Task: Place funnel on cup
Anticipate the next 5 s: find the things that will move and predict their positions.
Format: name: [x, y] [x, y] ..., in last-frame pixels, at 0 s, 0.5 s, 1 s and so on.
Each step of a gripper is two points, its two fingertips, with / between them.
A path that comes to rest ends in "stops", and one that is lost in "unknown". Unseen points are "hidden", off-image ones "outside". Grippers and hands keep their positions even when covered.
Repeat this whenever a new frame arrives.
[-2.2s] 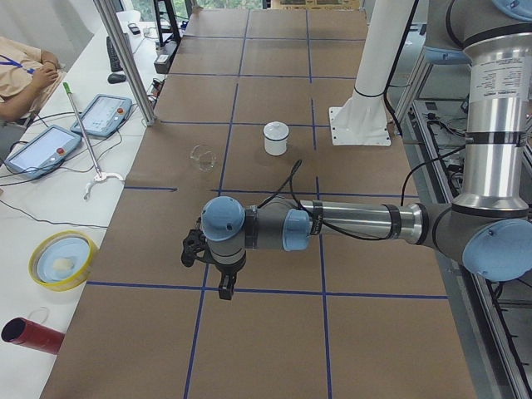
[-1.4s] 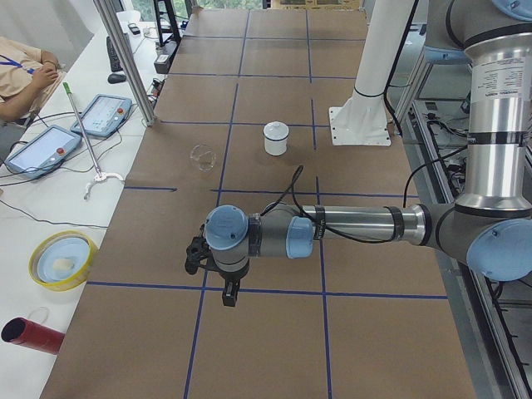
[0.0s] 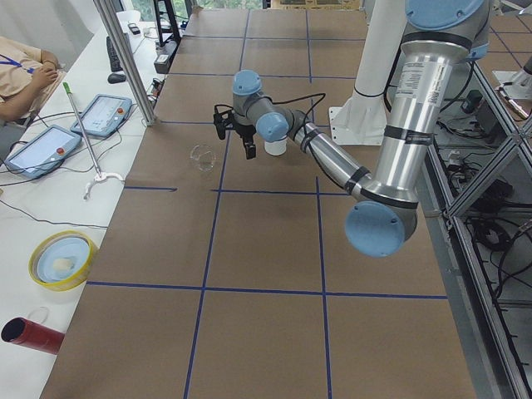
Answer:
white round lid: hidden hidden [276, 130] [276, 130] [276, 130] [276, 130] [275, 129] [266, 120] [263, 128] [264, 148] [265, 169]
robot's left gripper: [250, 157]/[244, 138] [273, 129]/[265, 114] [282, 130]/[273, 117] [281, 132]/[273, 120] [278, 133]/[271, 122] [276, 130]/[272, 124] [276, 128]/[272, 123] [271, 119]/[267, 114] [260, 126]/[256, 121] [263, 154]/[260, 149] [265, 176]/[262, 170]

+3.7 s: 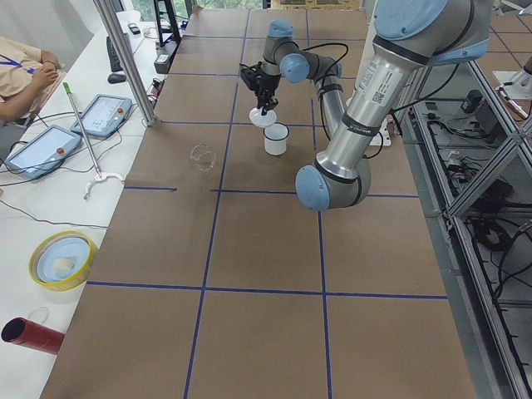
white round lid: [263, 116] [264, 137] [265, 157] [266, 178] stops
robot's left gripper: [264, 117]/[261, 112] [260, 138]/[257, 133] [265, 166]/[262, 161] [265, 179]/[262, 173] [267, 180]/[263, 173] [259, 166]/[251, 150] [236, 154]/[225, 138] [221, 150]/[207, 136] [205, 152]/[191, 137] [198, 153]/[183, 136] [200, 154]/[186, 137]

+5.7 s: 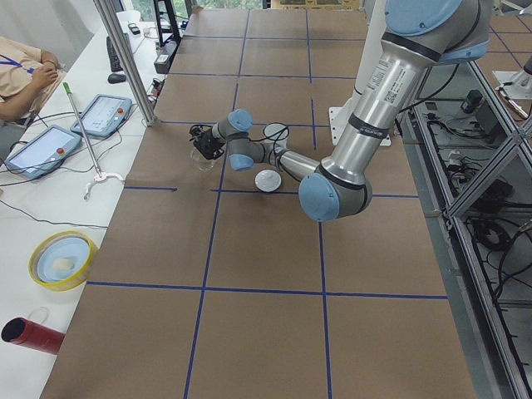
clear glass funnel: [203, 157] [201, 157] [199, 157] [197, 153] [195, 131] [229, 119] [263, 117] [279, 120] [278, 124] [277, 127] [276, 128]
robot's left gripper: [205, 156]/[192, 141] [202, 158]/[190, 144] [196, 156]/[187, 145] [188, 146]/[187, 146] [186, 121]/[186, 120] [219, 108]/[218, 108] [260, 113]/[259, 112] [270, 115]/[270, 115] [267, 120]/[266, 120] [267, 123]/[266, 123] [268, 124]/[268, 123]

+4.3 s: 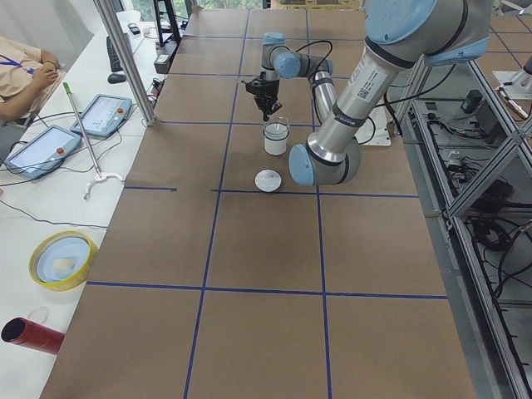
robot's left gripper: [266, 122]/[266, 122] [268, 124]/[268, 124] [270, 125]/[266, 123] [271, 122]/[260, 116] [252, 114]/[243, 104] [226, 134]/[223, 120] [197, 180]/[201, 161] [176, 240]/[184, 214] [169, 270]/[177, 240] [170, 274]/[180, 244] [171, 285]/[183, 254]

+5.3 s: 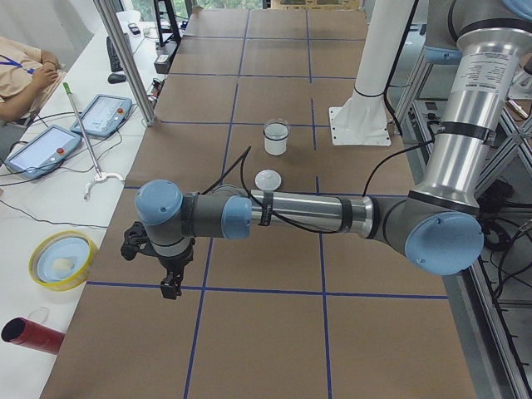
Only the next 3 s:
robot's left gripper: [178, 294]/[189, 262] [186, 303]/[198, 269] [205, 307]/[214, 273] [214, 308]/[223, 274] [213, 311]/[223, 277] [207, 310]/[218, 276] [204, 306]/[217, 273]

